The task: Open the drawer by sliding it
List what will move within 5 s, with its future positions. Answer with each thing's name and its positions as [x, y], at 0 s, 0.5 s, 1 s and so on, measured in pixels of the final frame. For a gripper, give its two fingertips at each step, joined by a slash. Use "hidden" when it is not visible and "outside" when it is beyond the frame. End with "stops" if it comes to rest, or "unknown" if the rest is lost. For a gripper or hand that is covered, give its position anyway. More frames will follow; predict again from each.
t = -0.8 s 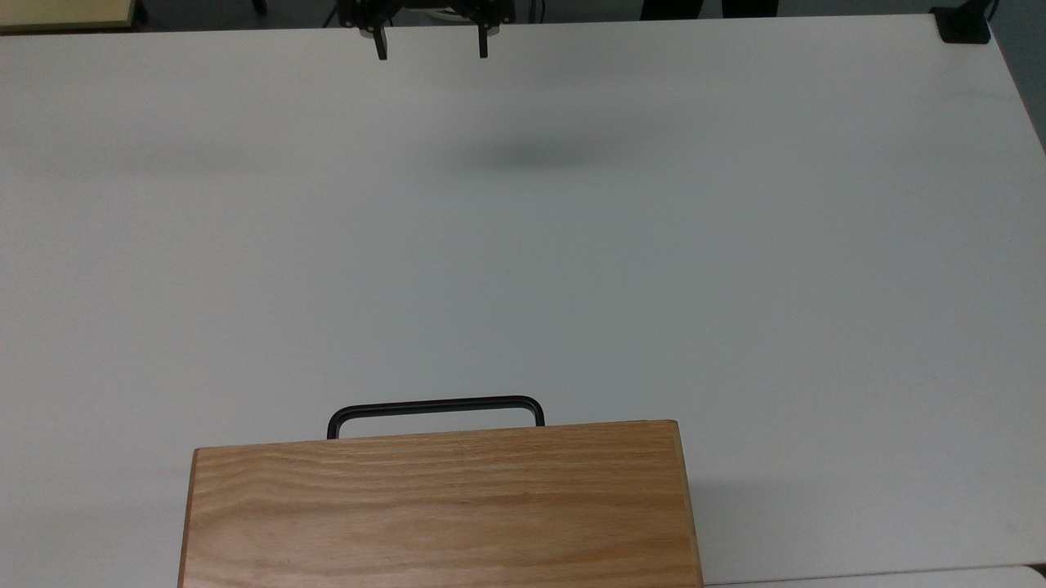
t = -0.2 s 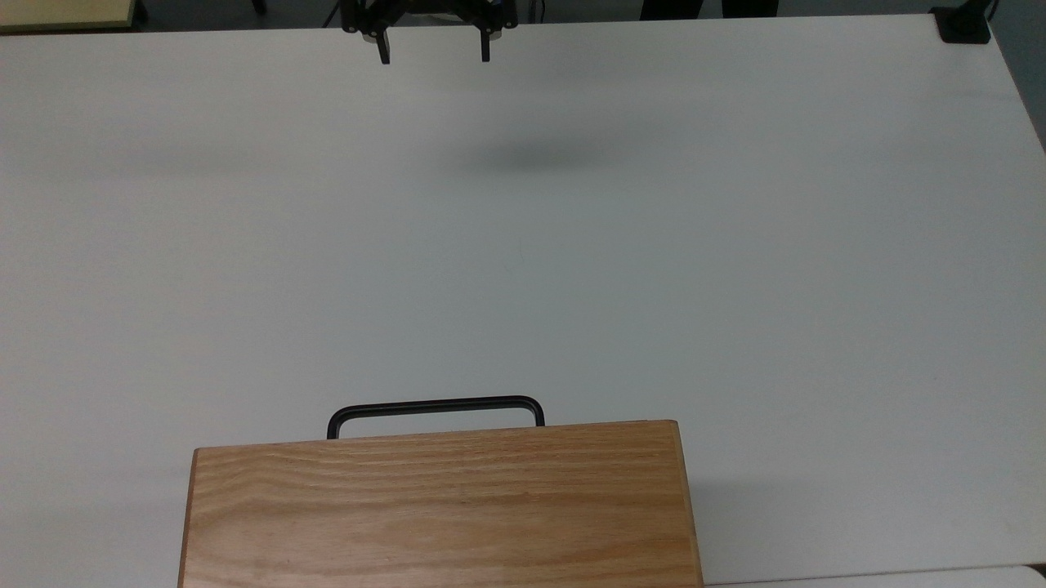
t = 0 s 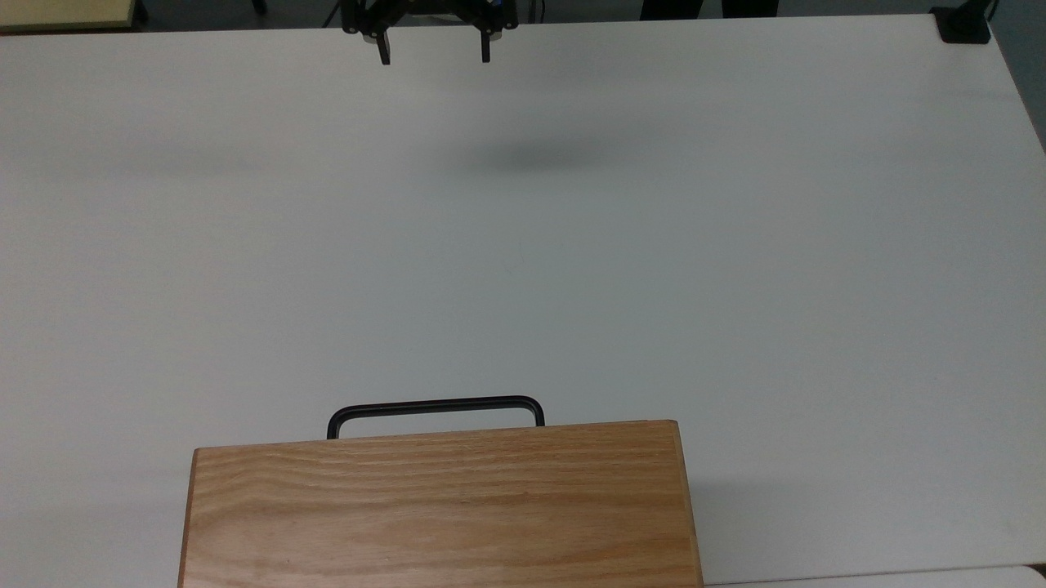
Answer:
gripper: [392, 59]/[482, 57] [390, 59]/[479, 57] [366, 51]/[457, 52] [350, 51]/[441, 55] [346, 59]/[432, 80] [391, 137]/[447, 184] [427, 238]/[443, 290] [429, 317]/[425, 351] [429, 387]/[417, 413] [425, 413]/[421, 423] [426, 416]/[424, 421]

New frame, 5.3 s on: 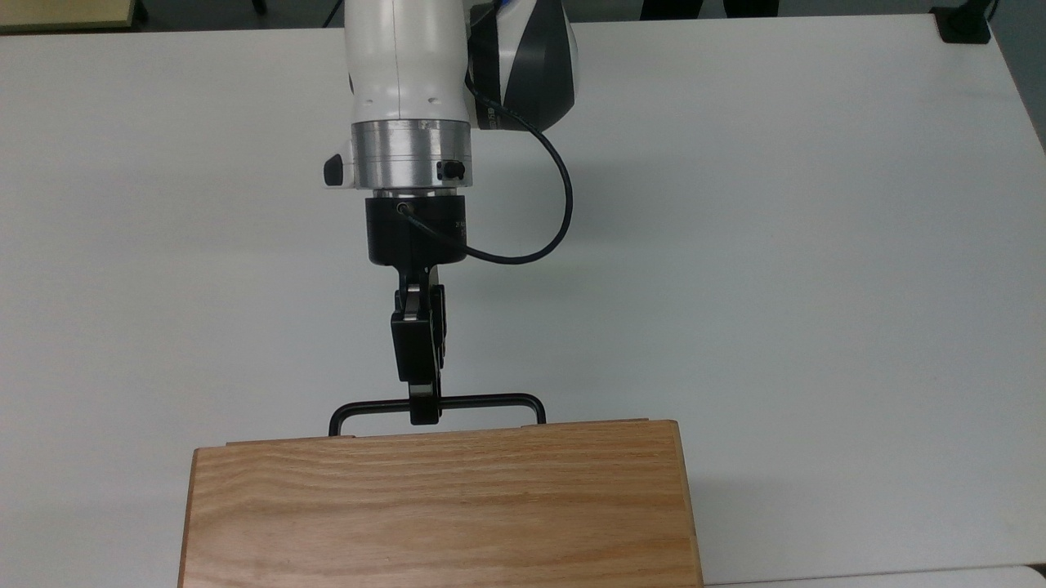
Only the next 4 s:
wooden drawer with black handle: [445, 542] [443, 448] [441, 362] stops
gripper: [427, 414]/[424, 419] [429, 328]/[426, 332] [431, 235]/[428, 240] [427, 199]/[419, 208] [433, 71]/[418, 94] outside/[459, 30] outside outside [378, 29]/[468, 22]

